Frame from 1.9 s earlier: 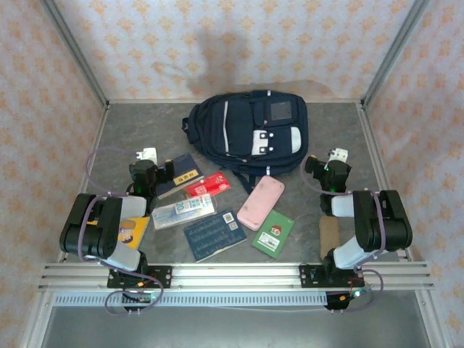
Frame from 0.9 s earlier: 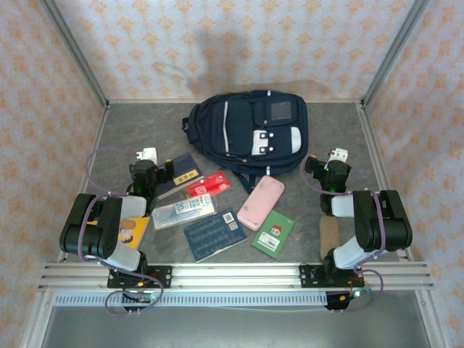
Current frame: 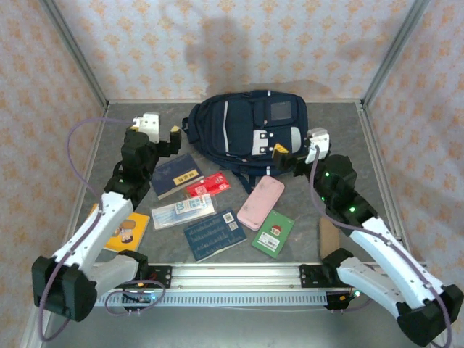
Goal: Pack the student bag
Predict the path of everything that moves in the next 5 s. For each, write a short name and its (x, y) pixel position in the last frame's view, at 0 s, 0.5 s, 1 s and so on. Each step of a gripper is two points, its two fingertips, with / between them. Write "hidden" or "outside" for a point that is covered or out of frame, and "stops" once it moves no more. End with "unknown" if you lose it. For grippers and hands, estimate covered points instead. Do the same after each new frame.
navy backpack: (249, 133) (249, 133) (249, 133) (249, 133) (250, 133) (253, 132) (261, 130) (266, 142) (268, 153) stops
robot's left gripper: (143, 126)/(173, 128) (142, 123)/(173, 117) (177, 124)/(202, 123) (186, 115)/(210, 113) (198, 122)/(203, 121) (204, 121)/(206, 119) (217, 109)/(219, 107) (226, 113)/(227, 111) (225, 127)/(227, 125) stops
robot's right gripper: (280, 144)/(308, 137) (297, 131)/(326, 137) (289, 178)/(319, 181) (287, 184)/(317, 184) (289, 185)/(311, 185) (288, 166)/(305, 167) (287, 156)/(305, 157) (278, 131)/(301, 136) (249, 135)/(268, 142) (242, 140)/(257, 144) (247, 146)/(252, 146)

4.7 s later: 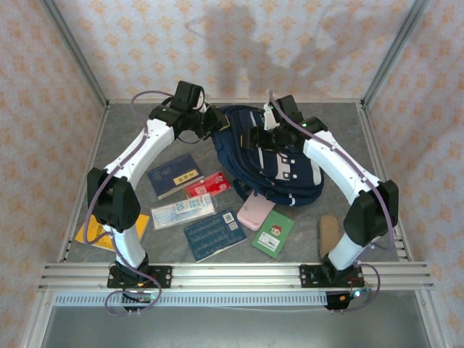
navy backpack: (268, 155) (270, 155) (271, 154) (272, 154) (270, 155) (269, 155) (269, 155) (269, 156) (270, 160) (269, 163) (267, 167)
robot's left gripper: (226, 126)/(228, 125) (227, 131)/(229, 129) (207, 140)/(222, 135) (229, 179)/(242, 183) (244, 181)/(255, 185) (247, 182)/(251, 183) (245, 179)/(248, 181) (243, 178)/(243, 178) (230, 171)/(230, 171) (218, 169)/(218, 169) (215, 176)/(215, 176)
robot's right gripper: (244, 143)/(258, 145) (250, 147)/(250, 147) (261, 137)/(261, 137) (261, 133)/(261, 133) (259, 132)/(259, 132) (259, 131)/(259, 131) (259, 130)/(259, 130) (258, 131)/(258, 131) (257, 138)/(257, 138) (250, 147)/(251, 147) (260, 161)/(272, 161)

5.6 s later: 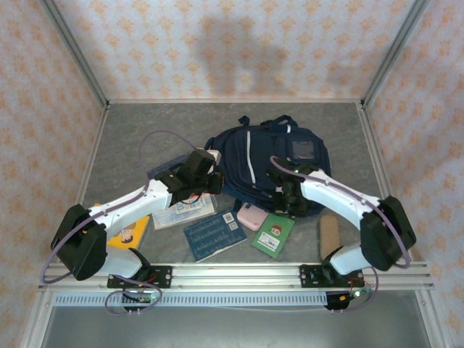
navy backpack: (270, 170) (270, 160) (274, 161) (275, 161) (277, 160) (282, 161) (286, 162) (286, 164) (286, 165) (287, 167) (289, 170)
pink pencil case: (261, 202) (261, 202) (261, 202) (261, 202) (261, 202) (261, 202) (261, 202) (261, 202) (261, 202) (265, 206) (269, 210)
green notebook: (273, 233) (273, 233) (273, 233) (273, 233) (273, 233) (273, 233) (273, 233) (273, 233) (273, 233) (279, 237) (287, 241)
robot's left gripper: (220, 180)/(220, 180) (228, 190)/(228, 190) (232, 190)/(232, 190) (233, 189)/(233, 189) (232, 189)/(232, 189) (228, 180)/(228, 180) (230, 179)/(230, 179) (230, 181)/(230, 181) (229, 181)/(229, 181) (231, 174)/(231, 174) (231, 162)/(231, 162)
robot's right gripper: (287, 213)/(287, 213) (293, 184)/(299, 186) (252, 194)/(264, 184) (245, 196)/(251, 187) (255, 187)/(255, 187) (267, 192)/(267, 192) (273, 204)/(277, 194) (250, 195)/(258, 184) (238, 182)/(242, 178) (247, 178)/(247, 178) (256, 184)/(256, 184)

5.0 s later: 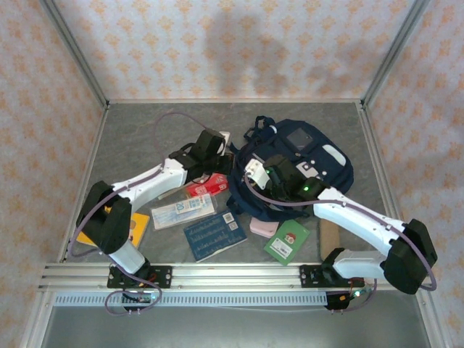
navy backpack: (289, 170) (290, 170) (292, 170) (293, 170) (293, 170) (294, 170) (294, 168) (294, 169) (293, 172) (292, 176) (293, 180)
green notebook: (287, 241) (288, 242) (290, 243) (291, 243) (291, 243) (291, 243) (291, 243) (291, 243) (292, 244) (294, 246) (296, 248)
robot's left gripper: (231, 162)/(231, 162) (229, 171)/(239, 174) (240, 179)/(248, 185) (246, 181)/(250, 185) (246, 180)/(246, 180) (242, 174)/(242, 174) (244, 170)/(244, 170) (245, 168)/(245, 168) (242, 163)/(242, 163) (227, 147)/(228, 147) (220, 170)/(229, 176)
robot's right gripper: (256, 184)/(256, 184) (258, 185)/(258, 185) (259, 185)/(259, 185) (259, 185)/(259, 185) (260, 184)/(260, 184) (260, 183)/(260, 183) (260, 183)/(260, 183) (261, 183)/(261, 183) (261, 184)/(261, 184) (263, 195)/(263, 195) (268, 205)/(268, 205)

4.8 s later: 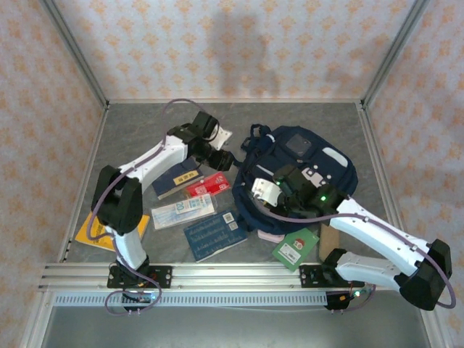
navy backpack: (293, 179) (294, 181) (294, 181) (293, 181) (293, 180) (294, 173) (294, 165) (294, 165) (293, 165) (290, 163) (286, 161)
robot's left gripper: (222, 162)/(229, 165) (227, 176)/(234, 188) (241, 179)/(245, 191) (243, 183)/(243, 183) (230, 153)/(233, 155) (217, 150)/(223, 151) (221, 164)/(234, 166) (234, 169)/(251, 169) (236, 167)/(241, 166) (228, 165)/(233, 164) (228, 164)/(233, 163)
robot's right gripper: (267, 201)/(267, 201) (269, 209)/(269, 209) (269, 209)/(269, 209) (269, 209)/(269, 209) (266, 199)/(266, 199) (278, 173)/(278, 173) (303, 230)/(303, 230) (309, 232)/(309, 232) (305, 224)/(305, 224) (294, 201)/(294, 201) (299, 245)/(299, 245)

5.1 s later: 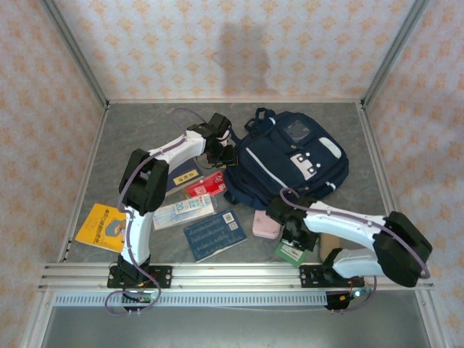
navy backpack: (286, 160) (286, 160) (279, 157) (269, 149) (267, 147) stops
pink pencil case: (269, 211) (268, 210) (269, 208) (279, 206) stops
green notebook: (297, 244) (298, 228) stops
robot's left gripper: (228, 164)/(233, 163) (228, 165)/(233, 164) (226, 171)/(229, 170) (236, 176)/(238, 176) (240, 178)/(246, 175) (209, 162)/(221, 157) (205, 172)/(217, 168) (205, 174)/(217, 170) (205, 175)/(217, 172) (211, 157)/(223, 156) (228, 164)/(241, 167)
robot's right gripper: (299, 246)/(299, 246) (299, 213)/(299, 213) (297, 188)/(297, 188) (291, 151)/(300, 157) (268, 147)/(280, 156) (267, 160)/(272, 171) (261, 156)/(265, 169) (266, 155)/(271, 173) (270, 166)/(270, 166) (273, 146)/(273, 147) (272, 138)/(272, 139)

